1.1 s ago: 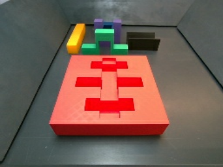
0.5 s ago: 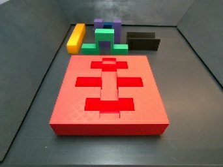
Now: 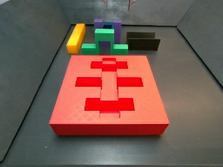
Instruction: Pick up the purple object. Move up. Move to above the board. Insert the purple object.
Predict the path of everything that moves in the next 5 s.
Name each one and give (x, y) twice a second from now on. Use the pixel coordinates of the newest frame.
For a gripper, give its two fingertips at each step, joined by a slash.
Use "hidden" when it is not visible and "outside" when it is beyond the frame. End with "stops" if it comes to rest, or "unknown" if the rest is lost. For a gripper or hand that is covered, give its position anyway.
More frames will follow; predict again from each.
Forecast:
purple U-shaped block: (108, 33) (108, 33) (108, 33) (108, 33) (108, 33) (109, 33) (109, 33) (109, 32) (108, 23) hidden hidden
gripper: (129, 10)/(107, 9) (139, 14)/(116, 14) (133, 18)/(111, 17) (131, 23)/(109, 22) (130, 29)/(108, 28) (123, 30)/(114, 29) (123, 30)/(114, 29) (123, 29)/(114, 28) (123, 22)/(113, 21) outside outside

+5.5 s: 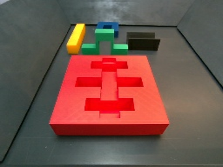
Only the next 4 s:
purple U-shaped block: hidden hidden hidden (108, 49) (116, 77) (115, 86) (109, 89) (108, 97) (108, 100)
gripper: outside outside outside (141, 44)/(119, 44) (150, 74)/(128, 74) (145, 79)/(125, 80) (138, 82)/(117, 82) (135, 93)/(116, 93) (134, 96)/(116, 96)

